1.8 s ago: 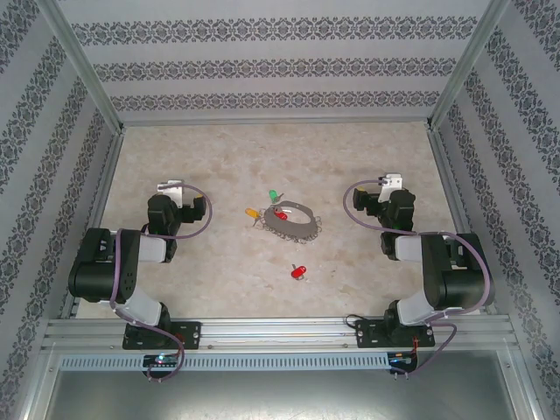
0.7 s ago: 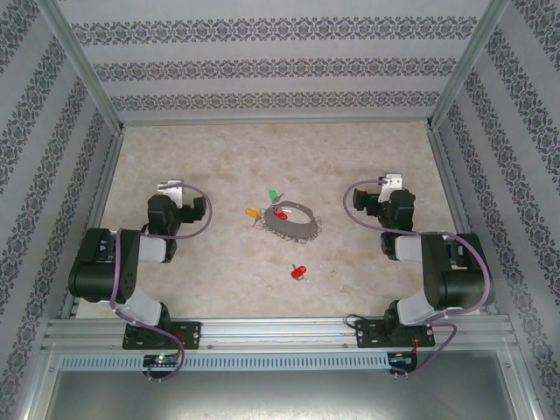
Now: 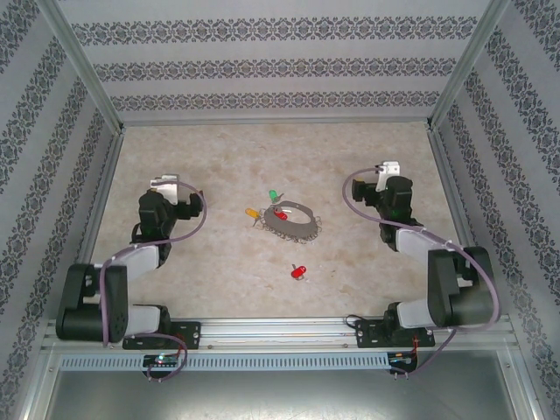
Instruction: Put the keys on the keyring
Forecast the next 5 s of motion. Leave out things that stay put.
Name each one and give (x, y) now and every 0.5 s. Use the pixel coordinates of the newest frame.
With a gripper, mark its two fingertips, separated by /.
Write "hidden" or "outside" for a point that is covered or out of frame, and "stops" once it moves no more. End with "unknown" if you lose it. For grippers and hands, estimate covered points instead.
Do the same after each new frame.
robot's left gripper: (166, 188)/(196, 190) (162, 177)/(193, 175) (192, 174)/(220, 173) (218, 190)/(245, 189) (225, 184)/(254, 183) (233, 189)/(262, 188) (238, 190)/(267, 190) (241, 187)/(269, 189) (239, 190)/(268, 193) (235, 201)/(263, 205) (230, 205)/(259, 209)
robot's right gripper: (360, 180)/(390, 179) (351, 170)/(383, 172) (337, 181)/(368, 185) (328, 192)/(359, 194) (325, 194)/(355, 195) (318, 212)/(347, 217) (306, 220)/(333, 228) (298, 222)/(324, 229) (294, 224)/(319, 231) (290, 219)/(315, 227) (290, 217)/(315, 226)

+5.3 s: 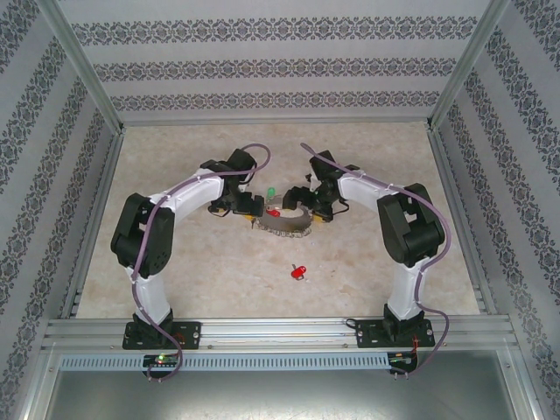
robot's left gripper: (226, 210)/(255, 213) (232, 194)/(261, 196) (240, 197)/(267, 199) (236, 214)/(256, 216) (235, 218)/(251, 219) (244, 217)/(252, 217) (252, 224)/(256, 224) (255, 221)/(260, 221) (258, 220)/(262, 220) (264, 218)/(267, 218) (259, 217)/(267, 216)
robot's right gripper: (287, 209)/(312, 218) (289, 202)/(314, 211) (286, 212)/(310, 220) (282, 208)/(305, 217) (275, 198)/(298, 207) (286, 203)/(311, 210) (293, 211)/(319, 217) (295, 210)/(321, 217) stops

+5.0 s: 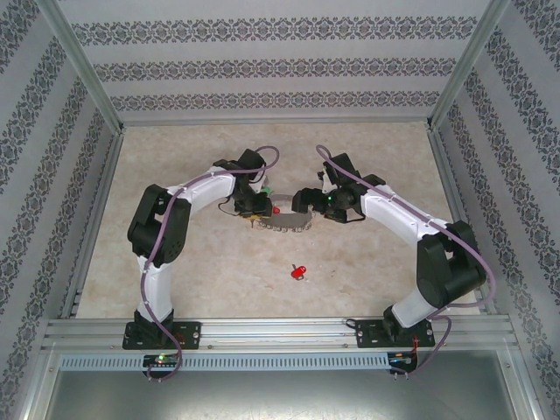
large metal keyring plate with tagged keys: (285, 213) (285, 213) (284, 213) (284, 213) (284, 213) (285, 213) (284, 213) (280, 209) (263, 209) (280, 175) (281, 170)
robot's left gripper: (260, 217)/(267, 216) (254, 218)/(260, 218) (253, 218)/(257, 217) (250, 216)/(256, 216) (252, 215)/(258, 215) (255, 215)/(260, 215) (256, 214)/(257, 214) (258, 211)/(258, 211) (265, 190)/(265, 190) (271, 152)/(271, 152) (273, 138)/(273, 138)
robot's right gripper: (296, 209)/(323, 216) (296, 209)/(323, 216) (295, 210)/(322, 216) (294, 210)/(321, 217) (294, 210)/(321, 217) (295, 211)/(322, 218) (295, 211)/(322, 217) (295, 208)/(322, 213) (286, 180)/(307, 178) (282, 154)/(291, 149) (279, 155)/(283, 150)

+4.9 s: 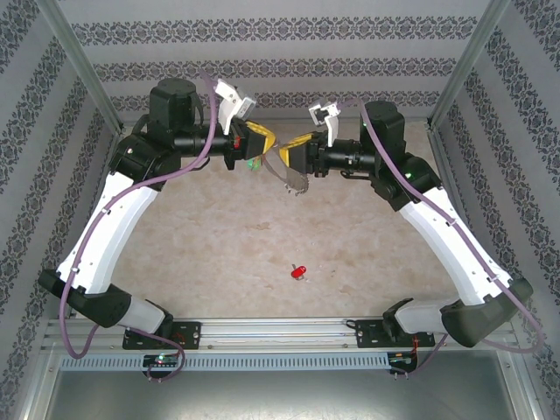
large metal keyring plate with tagged keys: (283, 170) (270, 174) (258, 179) (270, 162) (271, 145) (264, 145) (267, 148) (260, 158) (270, 165) (274, 177) (271, 189)
robot's left gripper: (273, 139)/(273, 139) (270, 134)/(270, 134) (266, 134)/(266, 134) (263, 125)/(263, 125) (261, 110)/(261, 110) (262, 107)/(262, 107) (263, 107)/(263, 107) (261, 111)/(262, 113) (246, 126)/(252, 138) (252, 136)/(257, 152) (267, 143)/(271, 157)
robot's right gripper: (280, 153)/(284, 149) (271, 155)/(274, 153) (259, 155)/(261, 153) (267, 137)/(273, 132) (273, 129)/(278, 124) (266, 125)/(269, 122) (264, 120)/(265, 119) (264, 122)/(264, 121) (273, 141)/(273, 141) (279, 150)/(279, 150) (277, 158)/(277, 158)

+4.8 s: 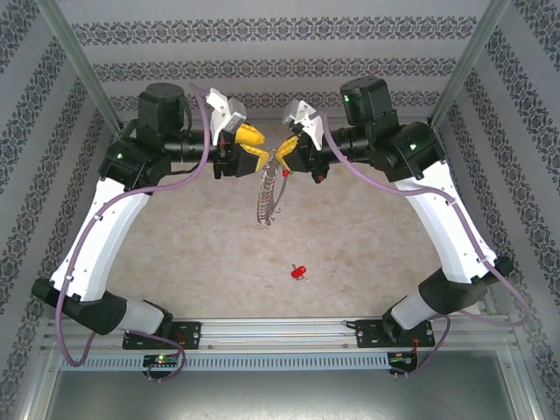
large metal keyring plate with tagged keys: (271, 188) (271, 190) (272, 187) (273, 181) (272, 183) (265, 190) (244, 193) (238, 198) stops
robot's left gripper: (264, 141)/(268, 156) (269, 149)/(271, 158) (270, 156)/(270, 156) (271, 158)/(271, 159) (269, 151)/(269, 151) (260, 162)/(260, 162) (241, 172)/(241, 172) (228, 172)/(229, 172) stops
robot's right gripper: (278, 157)/(278, 157) (274, 159)/(274, 159) (275, 160)/(275, 159) (288, 164)/(297, 147) (310, 153)/(323, 147) (311, 227)/(337, 232) (291, 267)/(314, 263) (286, 274)/(299, 268) (290, 280)/(300, 274) stops

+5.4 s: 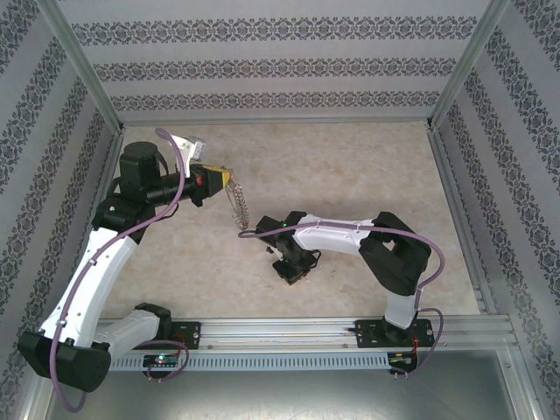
robot's right gripper: (294, 280)/(297, 278) (296, 278)/(296, 278) (294, 270)/(294, 270) (291, 269)/(295, 268) (285, 266)/(294, 261) (285, 269)/(292, 265) (290, 272)/(297, 267) (288, 269)/(295, 264) (288, 273)/(295, 266) (289, 271)/(295, 267) (291, 269)/(294, 267)

